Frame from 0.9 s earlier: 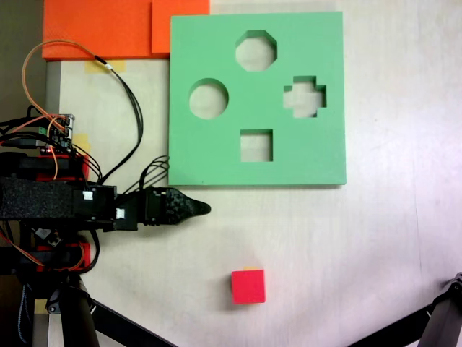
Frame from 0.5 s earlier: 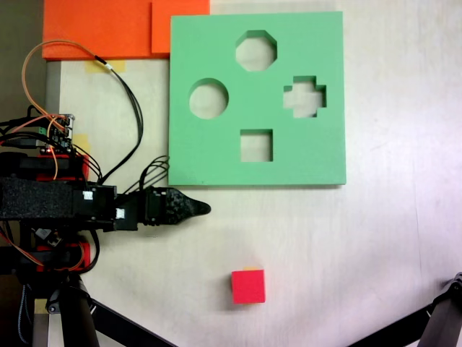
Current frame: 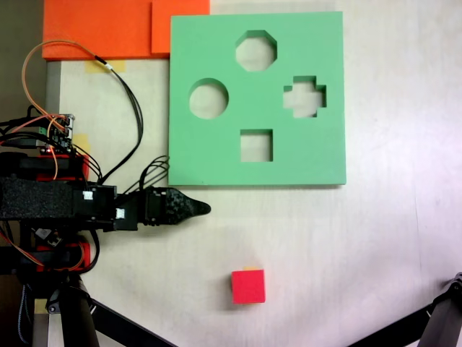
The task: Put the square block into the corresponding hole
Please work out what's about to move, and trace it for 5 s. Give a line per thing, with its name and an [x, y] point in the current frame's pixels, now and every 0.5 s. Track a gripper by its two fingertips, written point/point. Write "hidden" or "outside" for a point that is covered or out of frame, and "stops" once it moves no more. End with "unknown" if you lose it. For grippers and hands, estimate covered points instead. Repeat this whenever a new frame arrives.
red square block: [248, 287] [248, 287] [248, 287] [248, 287] [248, 287] [248, 287] hidden [250, 278] [253, 254] [256, 213] [259, 172]
gripper: [207, 202]/[180, 205] [208, 235]/[187, 217] [211, 250]/[183, 218] [252, 287]/[202, 230] [276, 301]/[226, 244] [271, 299]/[224, 244] [278, 302]/[232, 248] [254, 282]/[229, 251] [245, 275]/[224, 248] [258, 263]/[234, 235] [270, 175]/[238, 157]

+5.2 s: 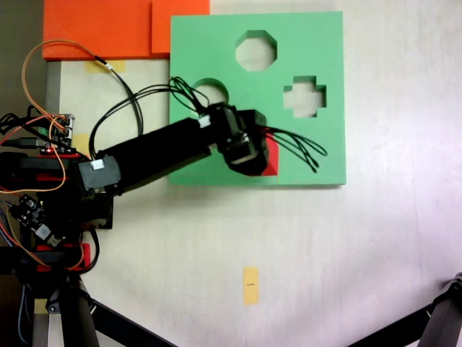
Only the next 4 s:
red square block: [261, 155] [256, 148] [254, 146] [254, 144] [256, 143] hidden [256, 142] stops
gripper: [272, 161]/[239, 145] [268, 151]/[235, 137] [266, 151]/[235, 137] [266, 147]/[235, 133] [266, 146]/[234, 133] [285, 157]/[236, 135] [252, 145]/[208, 131] [193, 217]/[154, 205] [197, 218]/[158, 211]

